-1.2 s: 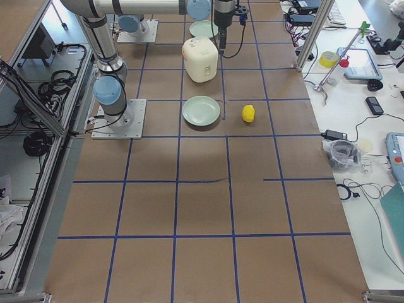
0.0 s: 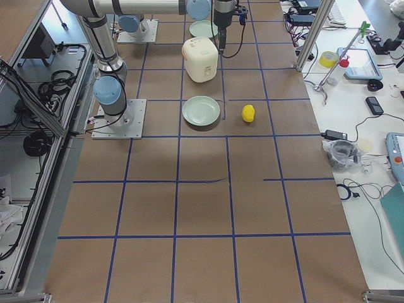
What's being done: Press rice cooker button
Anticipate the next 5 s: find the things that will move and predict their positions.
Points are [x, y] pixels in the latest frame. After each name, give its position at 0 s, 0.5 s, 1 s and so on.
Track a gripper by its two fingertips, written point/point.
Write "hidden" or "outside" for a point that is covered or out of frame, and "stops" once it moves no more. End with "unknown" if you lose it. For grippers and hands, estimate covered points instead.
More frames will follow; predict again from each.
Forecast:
black gripper: [222, 53]/[222, 52] [221, 53]/[222, 52] [220, 51]/[221, 50] [218, 47]/[219, 45] [217, 43]/[217, 42] [214, 44]/[215, 43] [212, 47]/[213, 46] [209, 49]/[210, 49] [207, 51]/[209, 50] [206, 52]/[208, 52] [208, 46]/[209, 46]

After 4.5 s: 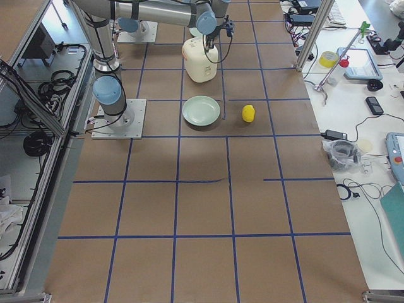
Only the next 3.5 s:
cream rice cooker lid: [199, 47] [199, 44] [198, 40] [196, 35] [195, 29] [194, 25] stops
black gripper: [206, 52]/[208, 52] [208, 46]/[209, 46] [210, 40]/[211, 40] [214, 37]/[215, 36] [221, 38]/[222, 38] [225, 41]/[226, 40] [224, 46]/[225, 45] [223, 51]/[224, 50]

